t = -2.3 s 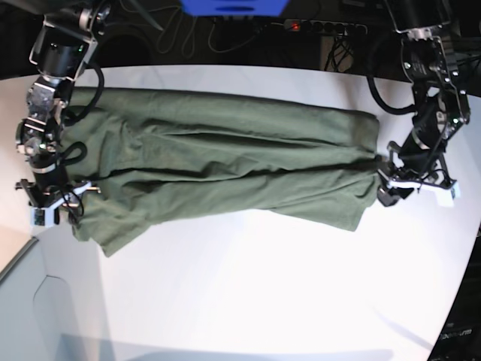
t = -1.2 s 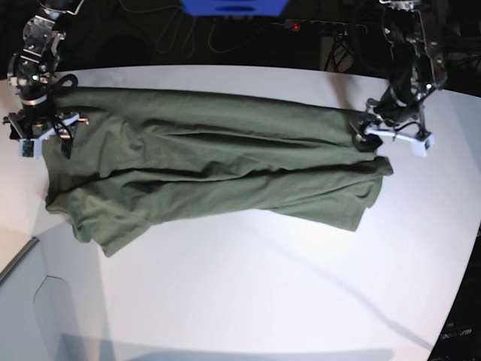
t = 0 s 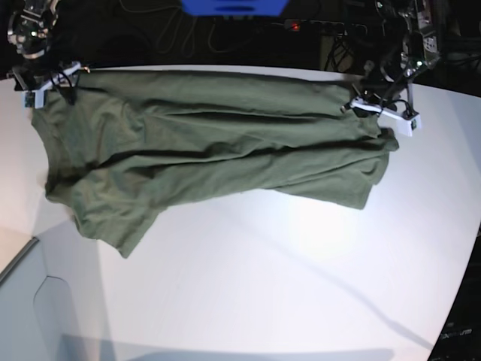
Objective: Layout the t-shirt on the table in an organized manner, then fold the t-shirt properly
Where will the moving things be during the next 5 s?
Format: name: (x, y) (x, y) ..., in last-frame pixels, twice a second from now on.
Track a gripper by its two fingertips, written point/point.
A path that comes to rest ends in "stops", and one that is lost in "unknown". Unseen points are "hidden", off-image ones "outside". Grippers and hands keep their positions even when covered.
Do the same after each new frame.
robot's left gripper: (361, 110)/(360, 111) (383, 107)/(365, 118) (403, 130)/(383, 146) (407, 138)/(389, 156) (406, 132)/(390, 150) (397, 142)/(386, 154) (387, 145)/(376, 156) (385, 145)/(381, 150) (387, 149)/(386, 150) stops
robot's right gripper: (72, 102)/(46, 102) (63, 139)/(36, 140) (77, 142)/(49, 144) (76, 142)/(48, 145) (76, 148)/(48, 150) (76, 148)/(48, 150) (75, 149)/(48, 151) (86, 173)/(58, 178) (88, 219)/(64, 222) (99, 220)/(77, 220) (100, 212)/(91, 213)

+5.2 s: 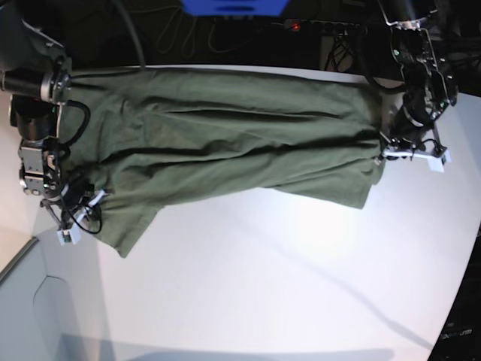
green t-shirt: (198, 143) (195, 151) (200, 157) (203, 143) (199, 138) (198, 136) (195, 138) (201, 144) (206, 145) stops
robot's left gripper: (389, 152)/(388, 153) (401, 194)/(400, 195) (406, 216)/(405, 217) (394, 171)/(393, 172) (383, 159)/(382, 160) (376, 147)/(375, 148) (388, 139)/(370, 157) (394, 146)/(376, 165) (415, 140)/(400, 160) (415, 140)/(399, 160) (416, 138)/(396, 163)
robot's right gripper: (98, 214)/(96, 215) (62, 241)/(60, 241) (54, 227)/(52, 227) (52, 177)/(50, 176) (42, 146)/(40, 146) (53, 134)/(51, 133) (60, 129)/(59, 129) (72, 139)/(70, 139) (76, 145)/(75, 145) stops

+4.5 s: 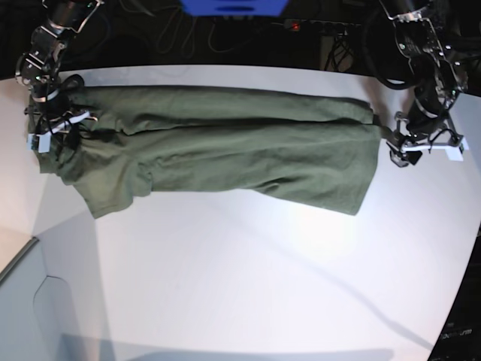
robot's left gripper: (415, 140)/(399, 160) (416, 138)/(396, 163) (415, 143)/(396, 169) (416, 143)/(396, 169) (416, 149)/(397, 175) (404, 155)/(383, 180) (387, 154)/(366, 177) (374, 158)/(352, 181) (361, 162)/(336, 178) (351, 162)/(348, 163) (365, 151)/(362, 152)
robot's right gripper: (76, 145)/(74, 144) (76, 145)/(74, 144) (77, 145)/(75, 144) (77, 145)/(75, 144) (79, 145)/(74, 144) (77, 144)/(59, 142) (68, 158)/(48, 155) (68, 158)/(48, 155) (69, 157)/(49, 155) (69, 157)/(49, 154) (84, 190)/(63, 190)

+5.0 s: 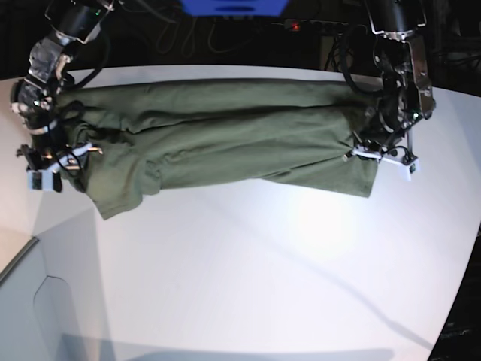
green t-shirt: (207, 138) (207, 138) (207, 138) (207, 138) (205, 136) (207, 134) (207, 134) (211, 135) (207, 137) (184, 139) (166, 140)
robot's left gripper: (365, 151)/(362, 152) (365, 151)/(363, 152) (366, 151)/(364, 152) (366, 151)/(363, 153) (366, 151)/(363, 152) (366, 151)/(364, 153) (366, 151)/(364, 152) (375, 162)/(372, 164) (376, 174)/(373, 175) (299, 172)/(296, 172) (223, 165)/(219, 165)
robot's right gripper: (84, 190)/(63, 190) (115, 210)/(95, 212) (119, 207)/(100, 208) (118, 206)/(117, 206) (82, 203)/(81, 204) (61, 155)/(59, 155) (80, 132)/(72, 133) (83, 140)/(52, 144) (113, 135)/(84, 139) stops

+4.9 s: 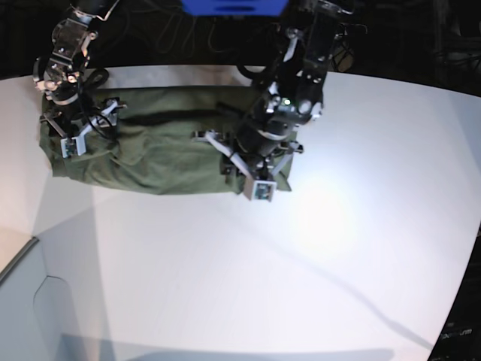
robot's left gripper: (229, 167)/(225, 166) (205, 166)/(201, 165) (179, 167)/(176, 165) (187, 169)/(164, 159) (263, 177)/(236, 171) (225, 140)/(202, 129) (180, 125)/(159, 111) (250, 162)/(227, 157) (199, 169)/(176, 164) (213, 206)/(189, 201) (262, 159)/(239, 155)
robot's right gripper: (113, 138)/(84, 141) (113, 138)/(84, 141) (116, 139)/(87, 143) (117, 140)/(88, 144) (117, 140)/(89, 145) (118, 140)/(89, 145) (118, 140)/(89, 145) (118, 140)/(89, 145) (118, 140)/(89, 144) (102, 149)/(71, 155) (73, 158)/(45, 157)

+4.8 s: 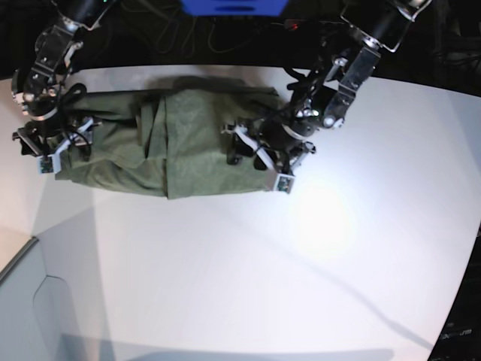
green t-shirt: (165, 140) (166, 140) (171, 141) (175, 140) (180, 142) (198, 145) (222, 145) (227, 144) (229, 143) (232, 142) (237, 140)
robot's left gripper: (257, 165)/(234, 160) (264, 153)/(241, 149) (265, 153)/(242, 150) (263, 159)/(240, 155) (326, 165)/(303, 166) (311, 158)/(289, 161) (311, 159)/(290, 161) (313, 158)/(292, 161) (352, 156)/(330, 159) (370, 144)/(350, 149) (363, 142)/(343, 148)
robot's right gripper: (84, 158)/(54, 161) (77, 152)/(50, 150) (95, 153)/(76, 153) (88, 155)/(84, 155) (80, 168)/(76, 168) (116, 181)/(111, 183) (201, 170)/(197, 173) (265, 153)/(261, 157) (268, 154)/(264, 158) (291, 160)/(268, 187) (237, 155)/(210, 175)

